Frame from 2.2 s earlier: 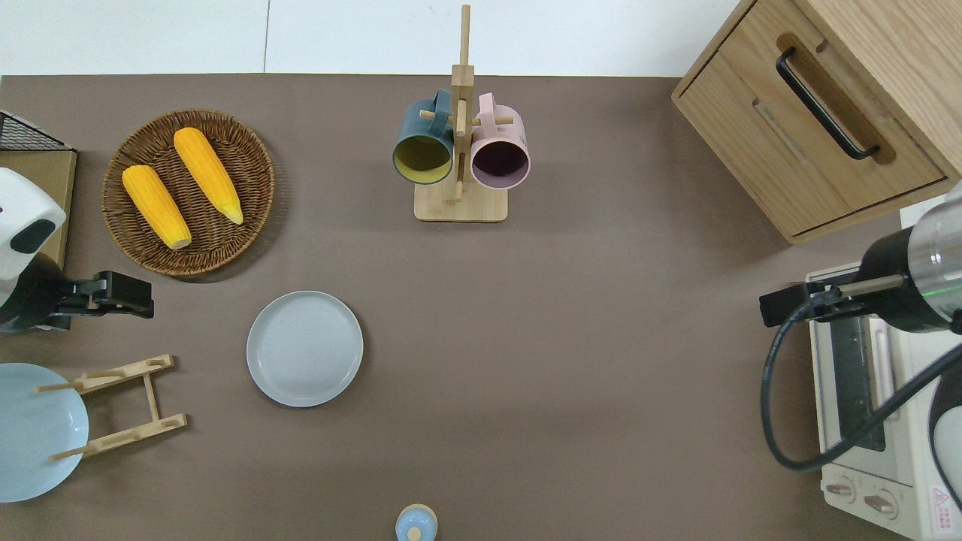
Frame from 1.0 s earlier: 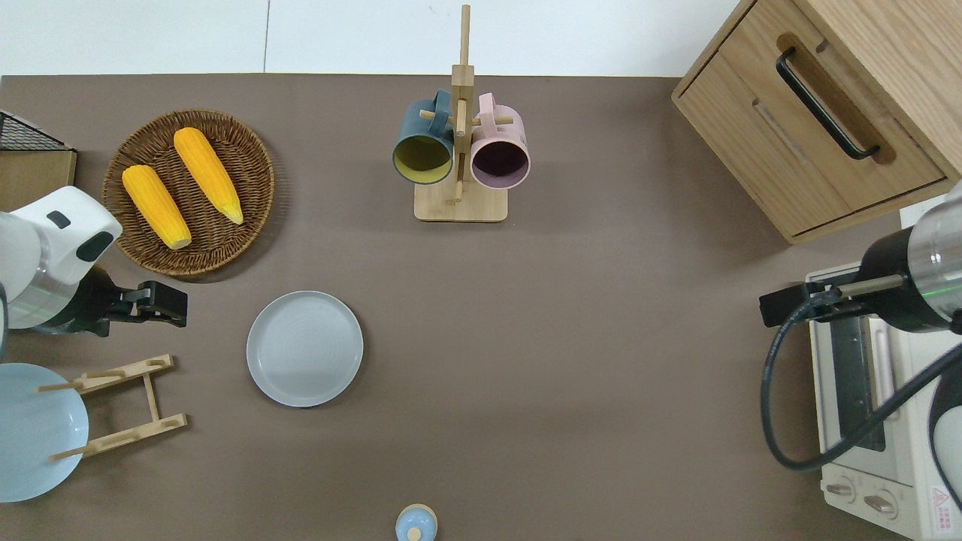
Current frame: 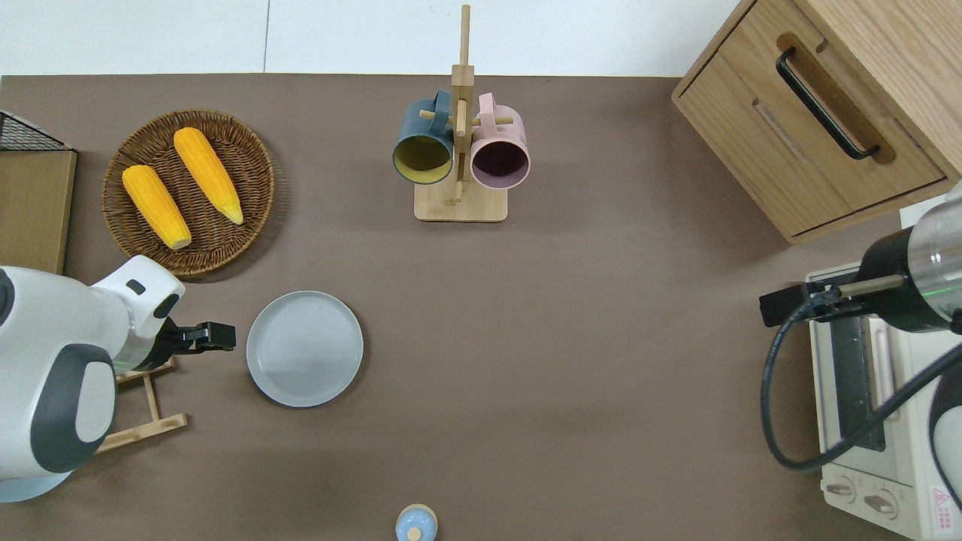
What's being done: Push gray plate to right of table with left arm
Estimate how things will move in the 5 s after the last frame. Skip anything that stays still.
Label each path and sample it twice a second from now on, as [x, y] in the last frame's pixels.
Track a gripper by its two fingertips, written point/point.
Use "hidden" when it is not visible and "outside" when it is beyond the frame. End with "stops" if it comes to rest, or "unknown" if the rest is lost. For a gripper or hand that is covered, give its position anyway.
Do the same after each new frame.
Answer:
gray plate: [305, 349] [305, 349] [305, 349] [305, 349] [303, 349] [308, 348] [337, 343] [374, 339] [440, 333] [506, 327] [556, 327]
left gripper: [234, 332]/[234, 344] [249, 337]/[249, 348] [264, 341]/[264, 351] [278, 346]/[278, 355] [270, 346]/[272, 355] [274, 345]/[276, 354] [305, 343]/[309, 353] [345, 340]/[350, 351] [417, 337]/[422, 347] [488, 334]/[494, 343] [541, 336]/[548, 345]

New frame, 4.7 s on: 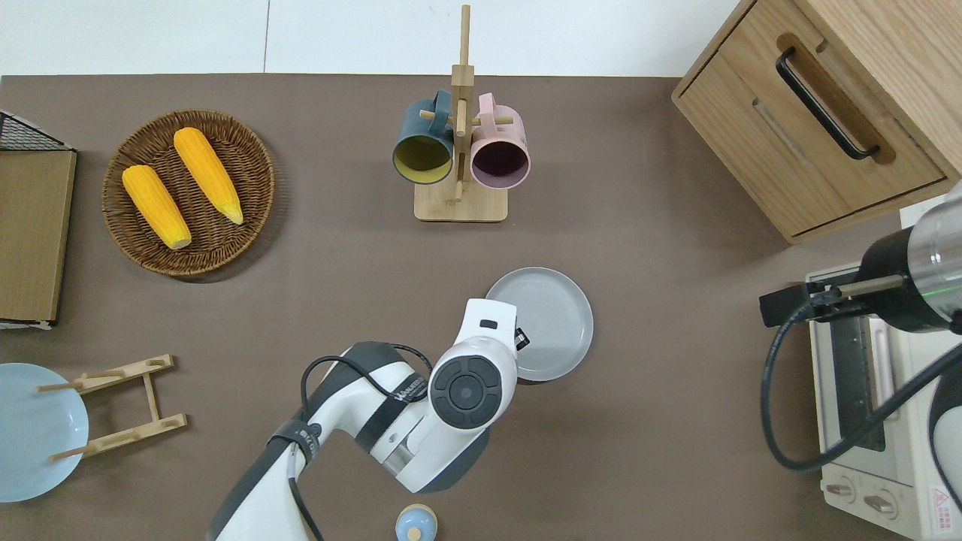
gray plate: [537, 325] [573, 329] [599, 337] [612, 342] [620, 340] stops
left gripper: [522, 332]/[528, 341] [558, 340]/[566, 348] [585, 352]/[594, 359] [598, 359]/[607, 364] [605, 357]/[614, 362] [601, 320]/[611, 325] [579, 294]/[588, 300] [505, 257]/[511, 269] [399, 247]/[404, 262] [307, 250]/[311, 265] [226, 264]/[226, 281]

